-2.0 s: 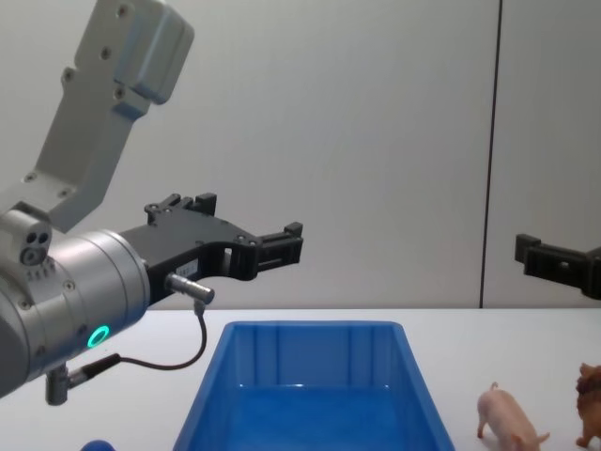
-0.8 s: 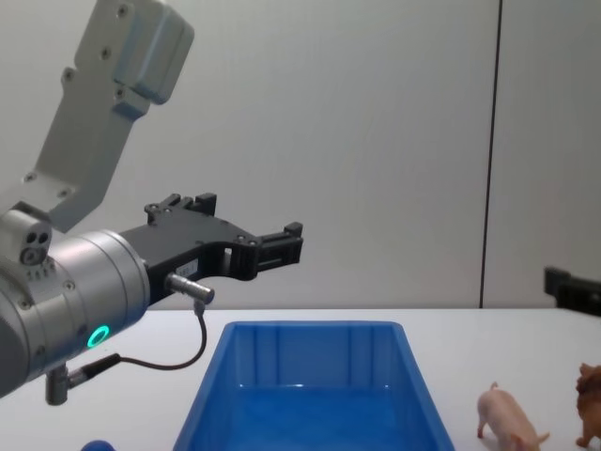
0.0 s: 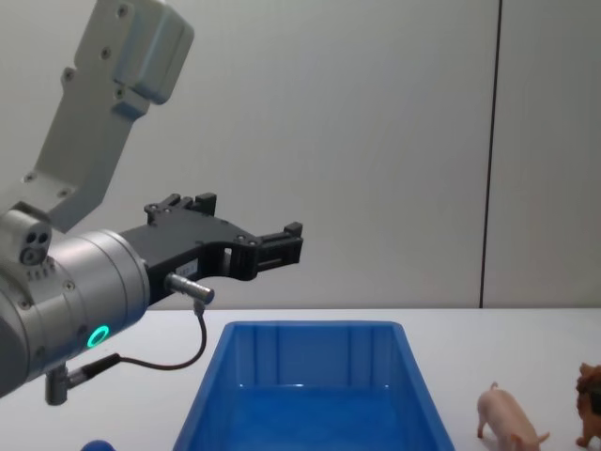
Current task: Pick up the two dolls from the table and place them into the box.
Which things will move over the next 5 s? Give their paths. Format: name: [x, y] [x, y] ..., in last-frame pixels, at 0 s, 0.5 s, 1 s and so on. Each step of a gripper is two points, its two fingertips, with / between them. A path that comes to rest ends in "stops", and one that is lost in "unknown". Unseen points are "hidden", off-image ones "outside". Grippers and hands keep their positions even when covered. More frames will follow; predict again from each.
brown toy lion: [597, 412] [597, 412] [591, 401] [560, 342] [513, 260] [413, 298] [332, 399] [302, 426] stops
right gripper: [595, 400]/[599, 375] [583, 428]/[599, 402] [586, 425]/[599, 409] [559, 362]/[577, 350] [507, 276]/[537, 263] [414, 270]/[450, 258] [360, 294]/[408, 277] [377, 297]/[446, 272] [452, 322]/[524, 298] [482, 395]/[555, 371] [494, 422]/[552, 405]

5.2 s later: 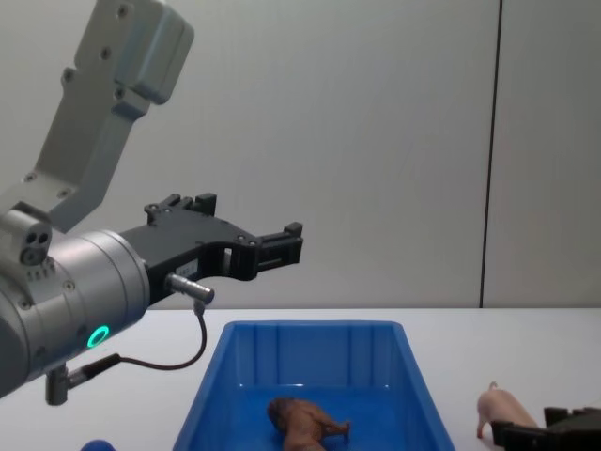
pink toy pig: [509, 422] [499, 377] [489, 332] [454, 335] [403, 370] [352, 405] stops
left gripper: [208, 202]/[295, 233] [208, 202]/[295, 233] [208, 202]/[295, 233] [208, 202]/[295, 233] [208, 202]/[295, 233] [208, 202]/[295, 233] [208, 202]/[295, 233] [157, 245]/[246, 276] [92, 300]/[185, 329] [73, 367]/[165, 390] [54, 434]/[146, 449]
right gripper: [499, 433]/[551, 418] [492, 388]/[538, 375] [485, 342]/[524, 331] [450, 317]/[493, 303] [395, 305]/[450, 286] [341, 293]/[408, 269] [408, 298]/[474, 271] [436, 300]/[501, 272] [454, 303]/[518, 272] stops

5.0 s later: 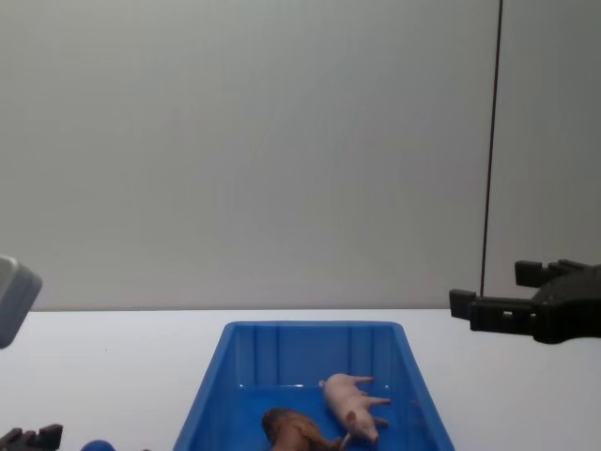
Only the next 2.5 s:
blue toy figure: [98, 449] [96, 438] [95, 427] [161, 353] [257, 418] [245, 435]
left gripper: [54, 434]/[146, 449] [62, 424]/[138, 438] [71, 413]/[131, 426] [151, 311]/[191, 323] [250, 262]/[301, 282] [291, 238]/[369, 267]

